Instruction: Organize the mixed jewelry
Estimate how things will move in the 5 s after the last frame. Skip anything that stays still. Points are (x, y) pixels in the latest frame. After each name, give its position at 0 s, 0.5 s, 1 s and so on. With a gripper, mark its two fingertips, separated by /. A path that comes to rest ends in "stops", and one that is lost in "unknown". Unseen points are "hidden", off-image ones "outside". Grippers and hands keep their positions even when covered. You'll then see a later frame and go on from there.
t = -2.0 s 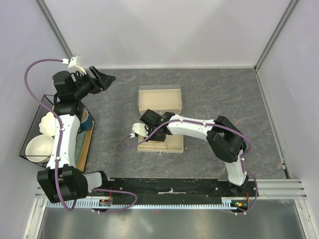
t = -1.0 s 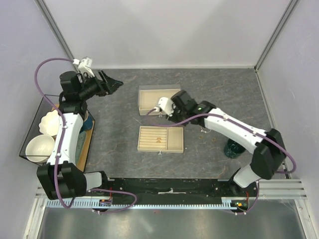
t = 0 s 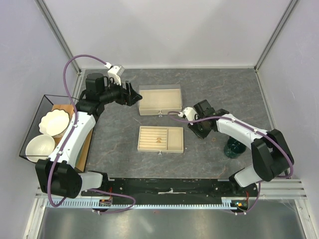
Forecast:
robot's left gripper: (132, 93)/(141, 96) (132, 94)/(141, 97) (132, 94)/(141, 97) (132, 95)/(141, 98) (132, 95)/(141, 98) (132, 95)/(141, 98) (132, 95)/(141, 98) (132, 95)/(141, 99) (132, 95)/(141, 99) (132, 95)/(141, 98) (142, 102)/(148, 107)
robot's right gripper: (198, 137)/(199, 135) (197, 139)/(198, 137) (198, 139)/(198, 137) (198, 138)/(199, 137) (198, 137)/(198, 136) (198, 137)/(199, 136) (198, 137)/(198, 136) (198, 137)/(198, 136) (198, 137)/(198, 136) (198, 137)/(198, 137) (186, 125)/(186, 125)

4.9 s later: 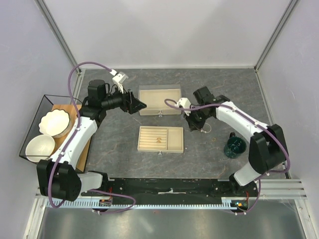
small gold ring: hidden (173, 125) (166, 133) (166, 133) (166, 133) (166, 133) (166, 133) (166, 132) (166, 128) (167, 118) (167, 117)
robot's left gripper: (139, 100)/(146, 105) (157, 108)/(159, 119) (161, 113)/(160, 126) (163, 122)/(160, 134) (167, 125)/(165, 133) (167, 129)/(166, 133) (166, 132)/(166, 132) (166, 132)/(166, 132) (165, 124)/(165, 124) (166, 116)/(166, 116) (166, 117)/(166, 117)
robot's right gripper: (190, 130)/(190, 130) (171, 126)/(171, 126) (165, 133)/(165, 133) (165, 133)/(165, 133) (165, 133)/(165, 133) (165, 133)/(165, 133) (166, 134)/(166, 134) (168, 134)/(167, 130) (171, 122)/(172, 115) (169, 117)/(170, 112) (168, 116)/(169, 112)

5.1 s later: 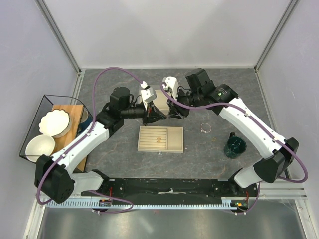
robot's left gripper: (167, 117)/(167, 117) (167, 117)/(167, 117) (167, 117)/(167, 117) (141, 99)/(148, 107) (119, 91)/(129, 93) (114, 89)/(124, 90) (110, 88)/(121, 88) (109, 88)/(119, 88) stops
robot's right gripper: (168, 116)/(169, 112) (167, 115)/(168, 114) (168, 116)/(168, 116) (169, 115)/(169, 115) (164, 127)/(164, 127) (160, 132)/(160, 132) (160, 134)/(160, 134) stops

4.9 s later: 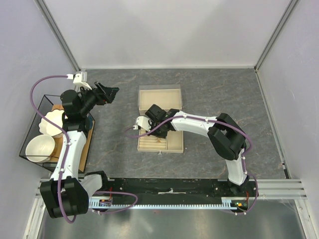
robot's left gripper: (107, 88)/(117, 88) (107, 88)/(117, 87) (107, 88)/(117, 88) (107, 88)/(117, 88) (108, 88)/(118, 88) (108, 88)/(118, 88) (108, 88)/(118, 88) (109, 88)/(118, 88) (112, 90)/(123, 90) (125, 93)/(136, 96) (126, 94)/(136, 97)
robot's right gripper: (159, 136)/(159, 136) (159, 136)/(159, 136) (160, 136)/(160, 136) (159, 136)/(160, 135) (159, 136)/(160, 134) (161, 137)/(161, 134) (161, 137)/(162, 133) (164, 129)/(165, 125) (197, 129)/(199, 125) (214, 136)/(216, 134) (211, 141)/(213, 139)

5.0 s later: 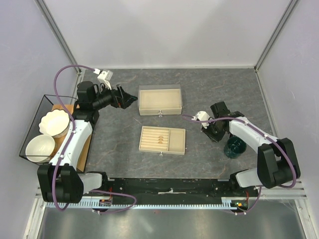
small gold ring: hidden hidden hidden hidden hidden hidden (177, 137) (168, 133) (165, 132) stops
robot's left gripper: (126, 94)/(136, 97) (126, 94)/(136, 97) (126, 94)/(136, 97) (126, 93)/(136, 97) (126, 93)/(136, 97) (129, 95)/(138, 100) (152, 106)/(156, 120) (159, 113)/(159, 130) (163, 117)/(162, 132) (166, 123)/(165, 132) (166, 128)/(166, 132)
robot's right gripper: (212, 141)/(213, 139) (210, 141)/(211, 139) (211, 140)/(212, 138) (211, 141)/(212, 139) (211, 141)/(212, 140) (208, 134)/(208, 134) (182, 129)/(182, 129) (166, 132)/(166, 132) stops

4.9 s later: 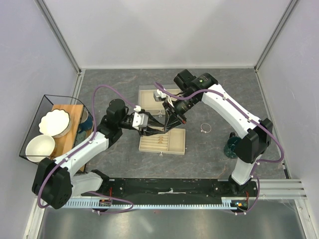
small gold ring: (165, 131) (165, 131) (165, 130) (166, 127) (166, 123) (166, 123) (166, 123) (166, 123) (166, 123) hidden hidden
robot's left gripper: (166, 127)/(166, 132) (166, 131)/(166, 131) (166, 130)/(166, 130) (166, 126)/(166, 126) (166, 124)/(166, 124) (166, 124)/(166, 124) (166, 124)/(166, 124) (166, 124)/(166, 124) (165, 122)/(166, 125) (143, 103)/(149, 111) (121, 92)/(132, 96)
robot's right gripper: (164, 131)/(164, 131) (164, 131)/(164, 131) (166, 134)/(164, 129) (168, 131)/(168, 125) (166, 121)/(167, 117) (166, 124)/(167, 120) (165, 123)/(166, 121) (165, 123)/(166, 122) (165, 122)/(165, 122) (168, 119)/(168, 119) (165, 130)/(165, 130)

